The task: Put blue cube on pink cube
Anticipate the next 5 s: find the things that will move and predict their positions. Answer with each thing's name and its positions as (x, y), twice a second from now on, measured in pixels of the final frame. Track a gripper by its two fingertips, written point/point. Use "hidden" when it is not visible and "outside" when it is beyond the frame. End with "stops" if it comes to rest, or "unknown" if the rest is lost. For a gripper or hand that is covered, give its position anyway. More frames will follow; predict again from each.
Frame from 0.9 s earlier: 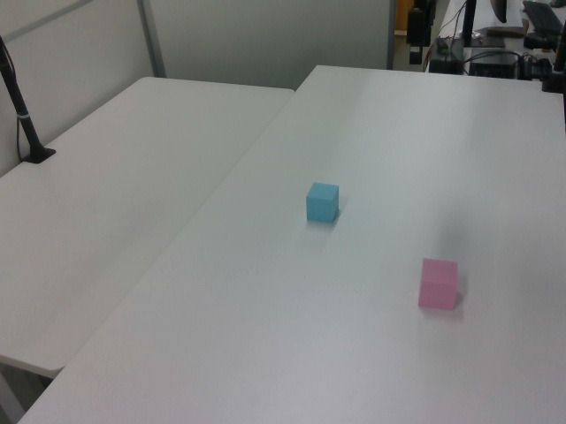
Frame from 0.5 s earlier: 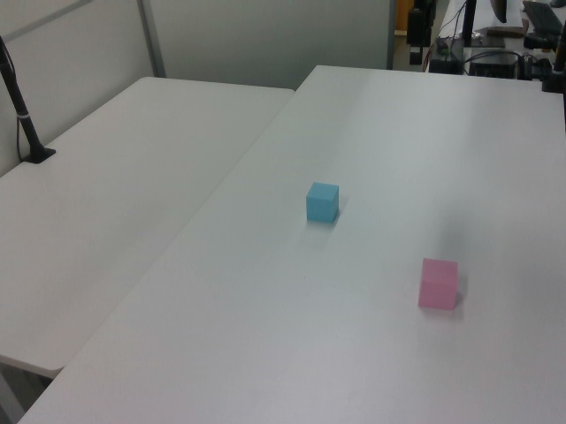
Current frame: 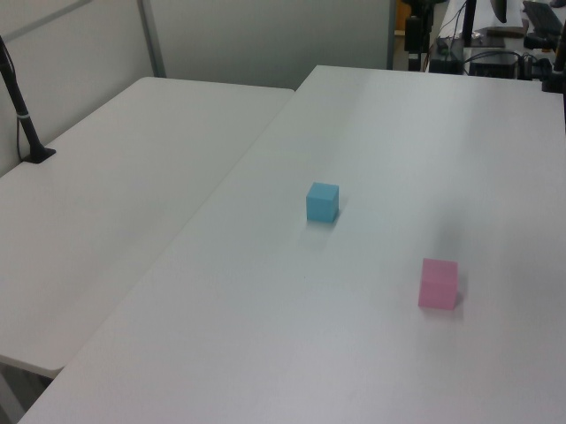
blue cube: (323, 202) (323, 202) (323, 202) (323, 202) (323, 202) (321, 205) (322, 172) (336, 130) (346, 122) (378, 155) (421, 200)
gripper: (423, 55)/(414, 72) (404, 80)/(396, 98) (355, 138)/(346, 160) (337, 174)/(328, 197) (328, 195)/(317, 217) (325, 201)/(318, 216) (323, 177)/(316, 191) (343, 119)/(335, 132) (347, 116)/(338, 128) (381, 150)/(374, 165) (424, 199)/(420, 218)

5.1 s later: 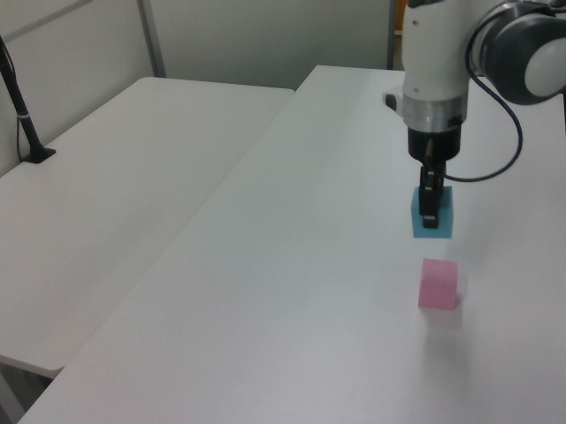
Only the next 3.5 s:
blue cube: (432, 212) (452, 242) (444, 244) (442, 248) (440, 256) stops
gripper: (435, 208)/(432, 228) (454, 237)/(452, 258) (446, 238)/(444, 259) (444, 242)/(442, 263) (440, 239)/(437, 268) (440, 231)/(436, 265) (442, 151)/(435, 182) (430, 80)/(421, 104)

